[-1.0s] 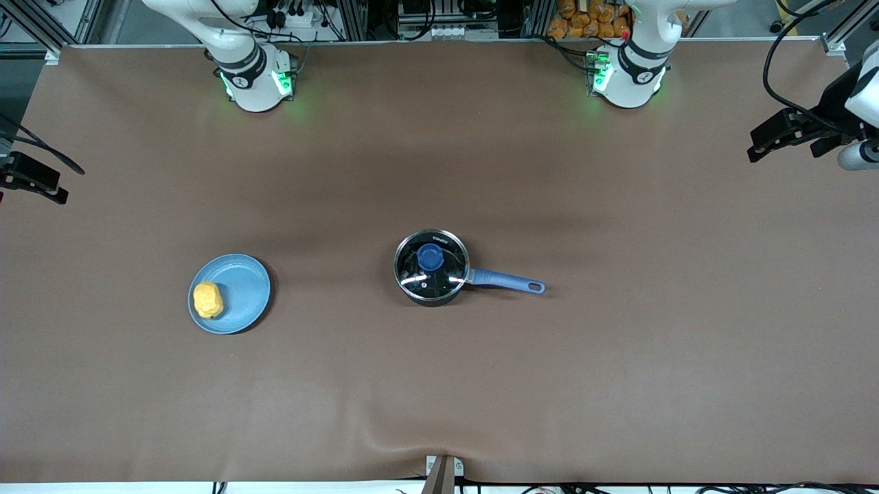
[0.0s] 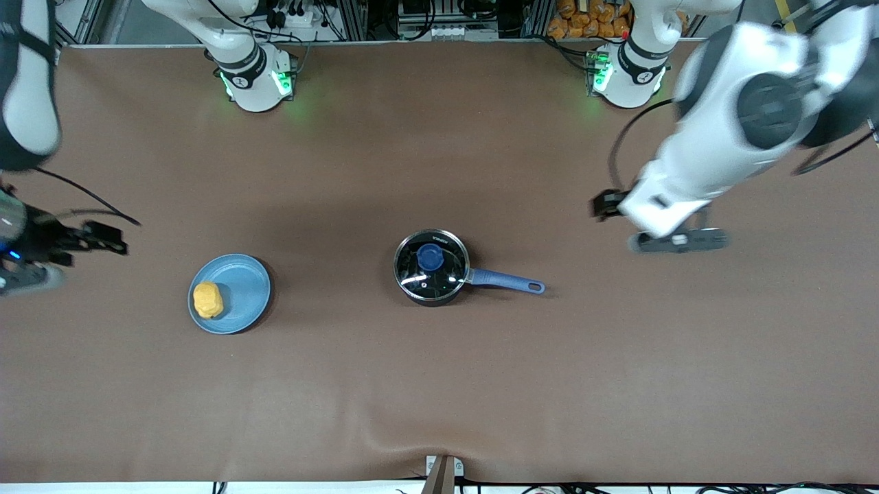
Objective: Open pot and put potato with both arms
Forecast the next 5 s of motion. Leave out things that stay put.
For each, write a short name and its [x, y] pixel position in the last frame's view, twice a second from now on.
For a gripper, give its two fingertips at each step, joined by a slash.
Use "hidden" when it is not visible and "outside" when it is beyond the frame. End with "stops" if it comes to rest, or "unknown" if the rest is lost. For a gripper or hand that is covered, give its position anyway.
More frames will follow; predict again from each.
glass pot lid with blue knob: [431, 265] [431, 265] [431, 265] [431, 265] [431, 265] [431, 265] [519, 264] [591, 264] [623, 264] [655, 265] [650, 267]
yellow potato: [207, 299] [207, 299] [207, 299] [209, 301] [211, 302] [213, 303] [269, 288] [325, 278] [372, 277] [420, 276] [432, 276]
robot's left gripper: [603, 217]/[653, 215] [480, 242]/[524, 233] [422, 261]/[463, 254] [408, 262]/[447, 258] [412, 263]/[445, 259] [417, 264]/[442, 261] [464, 256]/[494, 249] [631, 270]/[661, 261] [692, 268]/[718, 263] [665, 266]/[689, 262] [639, 262]/[661, 260]
robot's right gripper: [74, 260]/[124, 250] [157, 307]/[196, 295] [180, 308]/[215, 296] [187, 307]/[222, 295] [195, 305]/[224, 295] [201, 307]/[222, 300] [243, 298]/[266, 293] [325, 271]/[349, 270] [388, 260]/[412, 260] [413, 271]/[436, 272] [423, 272]/[446, 273]

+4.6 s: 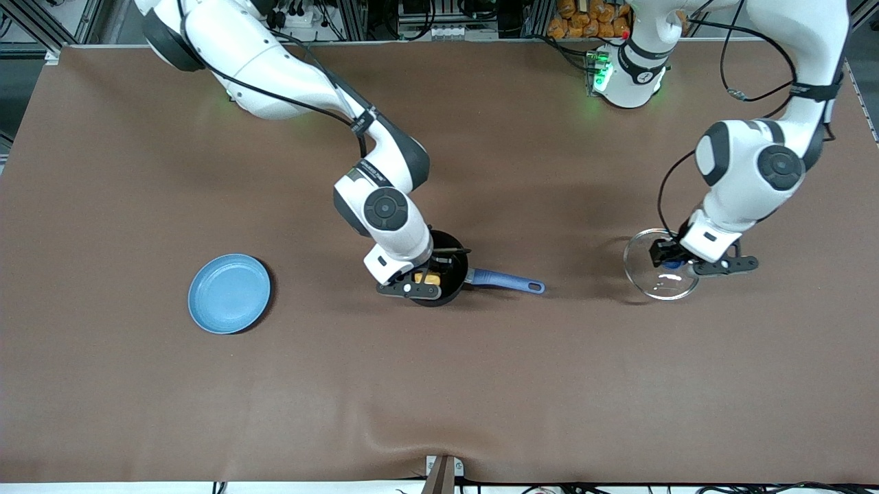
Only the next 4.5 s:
glass pot lid with blue knob: [662, 265] [647, 267] [637, 270] stops
robot's left gripper: [657, 264]/[681, 262] [636, 264]/[658, 262] [637, 278]/[671, 276] [693, 270]/[735, 265] [738, 218]/[788, 212] [748, 193]/[799, 187] [730, 184]/[783, 177] [744, 175]/[800, 167] [749, 155]/[808, 149] [752, 157]/[812, 151]
robot's right gripper: [416, 273]/[439, 274] [423, 273]/[445, 274] [421, 274]/[444, 276] [416, 278]/[452, 280] [405, 271]/[443, 274] [287, 276]/[332, 284] [180, 255]/[231, 259] [73, 219]/[126, 222] [37, 204]/[92, 206] [36, 204]/[91, 206]

